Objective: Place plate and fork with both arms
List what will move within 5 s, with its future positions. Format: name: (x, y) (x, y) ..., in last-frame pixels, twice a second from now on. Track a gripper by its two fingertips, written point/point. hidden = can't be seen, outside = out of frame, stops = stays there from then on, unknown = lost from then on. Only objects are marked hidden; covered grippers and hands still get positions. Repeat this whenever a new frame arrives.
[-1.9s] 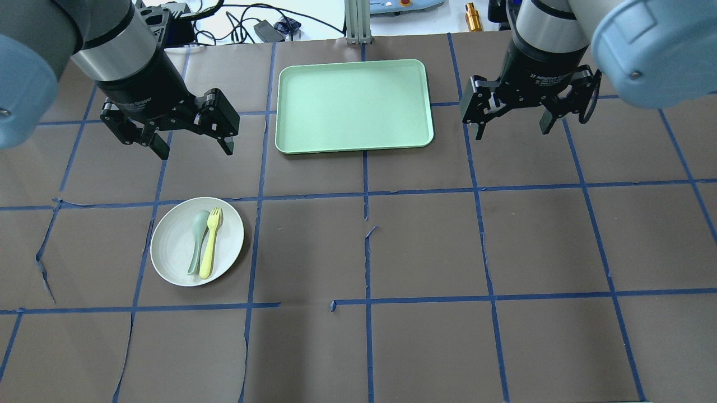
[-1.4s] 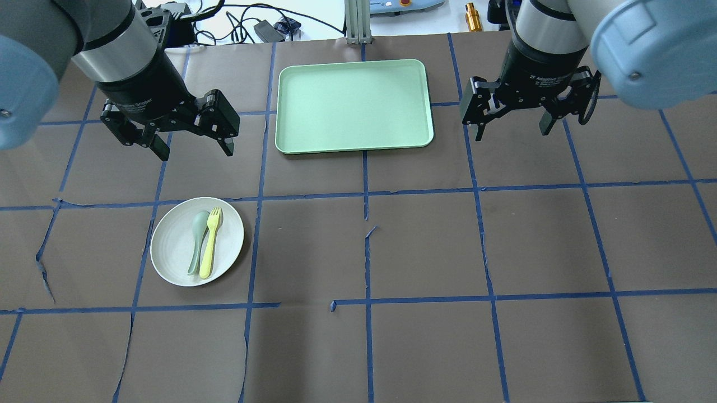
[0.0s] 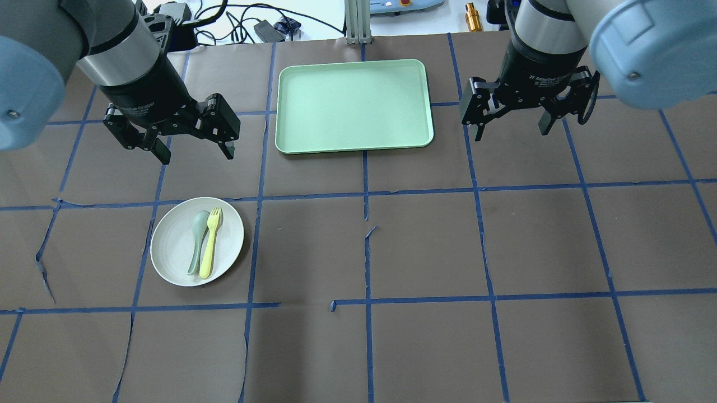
white round plate: (197, 242) (197, 242) (197, 242) (197, 242) (196, 242) (198, 233) (231, 180) (278, 129) (305, 119) (333, 109) (351, 103)
yellow plastic fork: (211, 242) (211, 242) (211, 242) (210, 242) (209, 242) (211, 234) (244, 182) (290, 131) (316, 122) (342, 112) (358, 106)
pale green spoon: (197, 241) (197, 241) (197, 241) (197, 241) (196, 241) (198, 232) (230, 182) (278, 133) (304, 124) (331, 115) (348, 109)
robot's left gripper: (171, 159)/(229, 154) (142, 176)/(192, 164) (135, 219)/(176, 210) (139, 244)/(172, 239) (149, 249)/(165, 247) (155, 238)/(158, 237) (184, 193)/(186, 192) (239, 137)/(240, 136) (292, 108)/(294, 108) (310, 108)/(312, 107) (306, 111)/(313, 109)

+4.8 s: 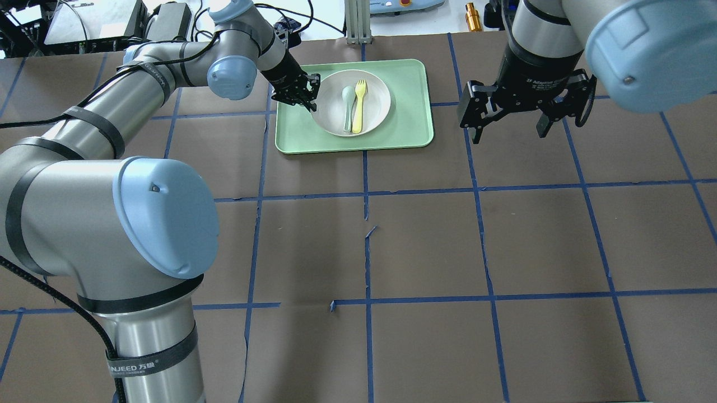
robot's left gripper: (311, 108)/(313, 108) (273, 115)/(296, 111) (217, 136)/(259, 133) (186, 146)/(238, 138) (172, 139)/(228, 130) (166, 140)/(223, 134) (174, 142)/(231, 138) stops
robot's right gripper: (478, 139)/(538, 134) (478, 139)/(538, 134) (477, 139)/(538, 134) (477, 139)/(538, 134) (475, 137)/(535, 133) (440, 131)/(496, 124) (387, 103)/(436, 98) (349, 92)/(392, 93) (342, 90)/(377, 92) (343, 100)/(373, 103) (350, 110)/(374, 112)

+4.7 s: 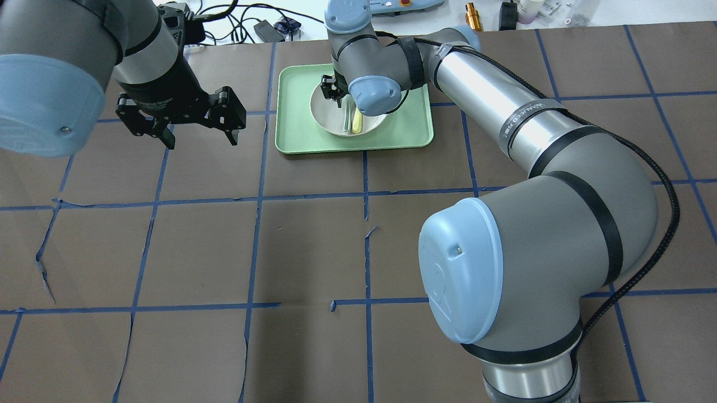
yellow plastic fork: (358, 106) (358, 106) (358, 106) (358, 106) (358, 106) (359, 106) (360, 105) (365, 100) (395, 94) (415, 102) (411, 105)
robot's right gripper: (345, 104)/(373, 106) (352, 113)/(372, 114) (352, 115)/(371, 117) (356, 115)/(371, 116) (356, 116)/(371, 117) (357, 117)/(371, 118) (360, 119)/(368, 120) (362, 114)/(371, 114) (401, 103)/(410, 102) (413, 115)/(421, 115) (408, 118)/(416, 118)

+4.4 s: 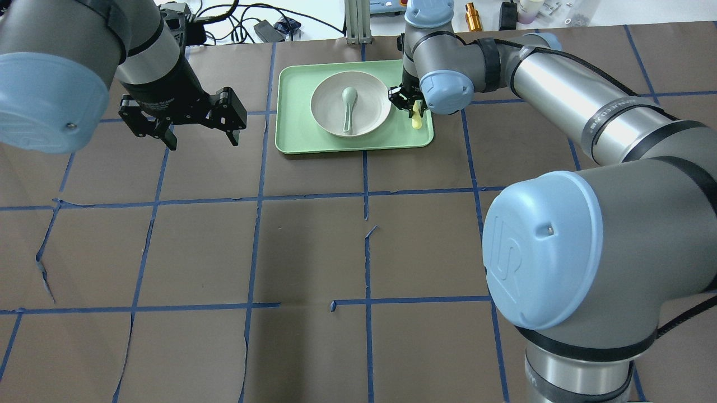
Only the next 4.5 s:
robot's right gripper: (414, 115)/(422, 114) (409, 118)/(417, 118) (403, 117)/(424, 115) (430, 126)/(471, 122) (470, 172)/(523, 168) (481, 152)/(541, 147) (479, 131)/(540, 126) (476, 126)/(536, 122) (469, 132)/(529, 127) (469, 131)/(529, 127)

